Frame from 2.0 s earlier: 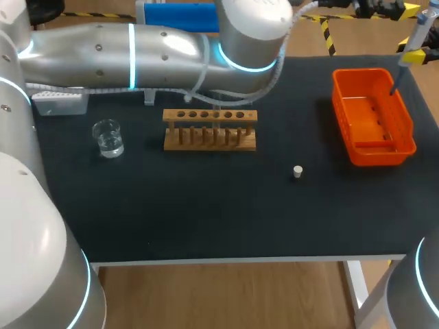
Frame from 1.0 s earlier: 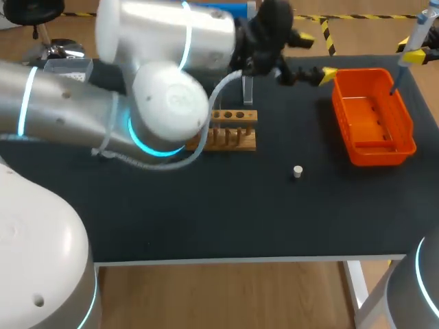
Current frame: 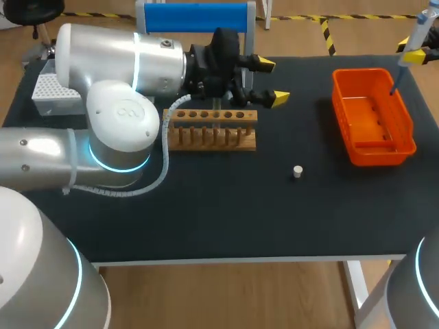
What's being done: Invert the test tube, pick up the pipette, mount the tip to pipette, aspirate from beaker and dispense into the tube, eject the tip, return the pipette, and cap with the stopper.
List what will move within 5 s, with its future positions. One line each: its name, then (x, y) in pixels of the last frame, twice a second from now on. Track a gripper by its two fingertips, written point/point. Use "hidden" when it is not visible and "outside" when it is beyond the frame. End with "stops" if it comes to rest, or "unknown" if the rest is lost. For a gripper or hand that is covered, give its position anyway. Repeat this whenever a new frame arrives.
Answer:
white and blue pipette: (415, 44) (415, 44) (415, 44) (415, 44) (415, 44) (406, 46) (375, 58) (336, 72) (301, 84) (281, 87) (274, 85)
robot's right gripper: (401, 56)/(396, 50) (401, 56)/(396, 50) (401, 56)/(396, 50) (401, 56)/(396, 50) (401, 56)/(396, 50) (396, 57)/(391, 51) (359, 76)/(353, 69) (320, 95)/(315, 87) (286, 99)/(283, 92) (264, 103)/(262, 95) (257, 100)/(255, 92)

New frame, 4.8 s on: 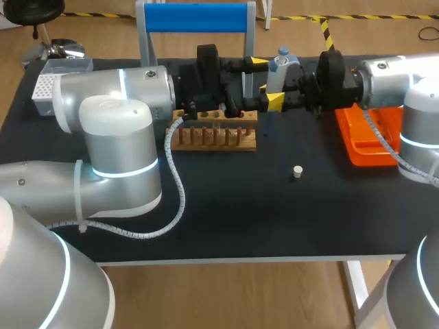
white and blue pipette: (276, 85) (272, 84) (272, 86) (272, 86) (272, 86) (272, 86) (272, 86) (272, 86) (272, 86) (268, 85) (228, 77)
robot's left gripper: (271, 66)/(284, 93) (273, 70)/(281, 88) (275, 74)/(278, 82) (275, 75)/(279, 83) (275, 75)/(279, 83) (275, 75)/(279, 83) (275, 75)/(279, 83) (275, 75)/(279, 83) (275, 75)/(279, 83) (275, 75)/(279, 83) (229, 65)/(235, 72)
robot's right gripper: (259, 101)/(257, 93) (255, 100)/(253, 92) (255, 102)/(253, 93) (276, 109)/(267, 81) (305, 88)/(304, 63) (276, 45)/(280, 22) (247, 25)/(253, 4) (227, 28)/(234, 7) stops

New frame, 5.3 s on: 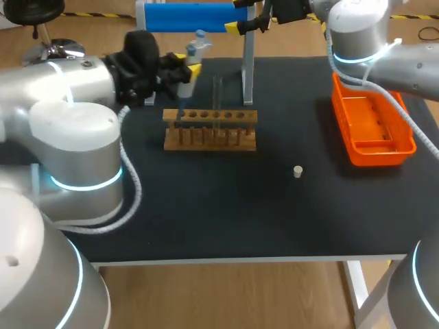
white and blue pipette: (190, 71) (154, 53) (152, 37) (155, 29) (156, 23) (156, 18) hidden hidden hidden hidden hidden
robot's left gripper: (192, 59)/(199, 66) (155, 41)/(162, 46) (154, 25)/(161, 28) (155, 15)/(164, 18) (153, 15)/(161, 17) (150, 13)/(159, 15) (153, 10)/(161, 11) (153, 13)/(161, 14) (153, 18)/(162, 20) (147, 10)/(179, 16) (170, 20)/(202, 31)

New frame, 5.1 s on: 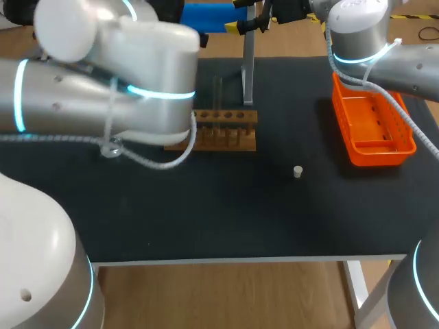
robot's left gripper: (174, 23)/(205, 36) (187, 36)/(209, 58) (196, 52)/(208, 74) (210, 65)/(217, 88) (219, 76)/(225, 98) (224, 80)/(229, 103) (227, 81)/(232, 104) (226, 84)/(232, 107) stops
robot's right gripper: (224, 27)/(230, 6) (224, 27)/(231, 6) (224, 27)/(231, 6) (224, 27)/(231, 6) (224, 27)/(231, 6) (224, 27)/(231, 6) (224, 27)/(231, 6) (224, 27)/(231, 6) (224, 27)/(231, 6) (228, 32)/(234, 11) (272, 71)/(276, 48)

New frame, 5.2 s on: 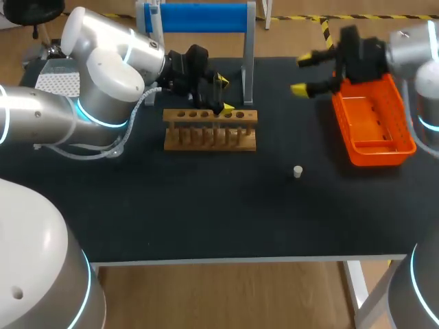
robot's right gripper: (291, 90)/(296, 67) (322, 142)/(328, 117) (315, 173)/(324, 147) (309, 181)/(319, 156) (301, 179)/(313, 154) (295, 184)/(306, 162) (293, 180)/(302, 163) (293, 178)/(300, 164) (291, 177)/(298, 165) stops

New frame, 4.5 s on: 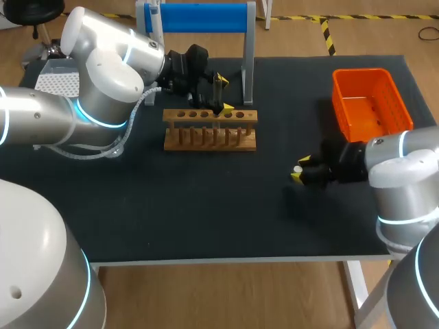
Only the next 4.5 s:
small white stopper: (298, 171) (298, 171) (298, 171) (297, 171) (296, 170) (295, 169) (291, 149) (289, 125) (286, 117) (285, 114)
robot's right gripper: (291, 176)/(297, 166) (291, 176)/(297, 166) (290, 176)/(296, 166) (291, 175)/(296, 167) (292, 174)/(295, 168) (292, 173)/(295, 169) (286, 148)/(287, 144) (284, 121)/(285, 116) (285, 120)/(285, 115) (272, 103)/(273, 99)

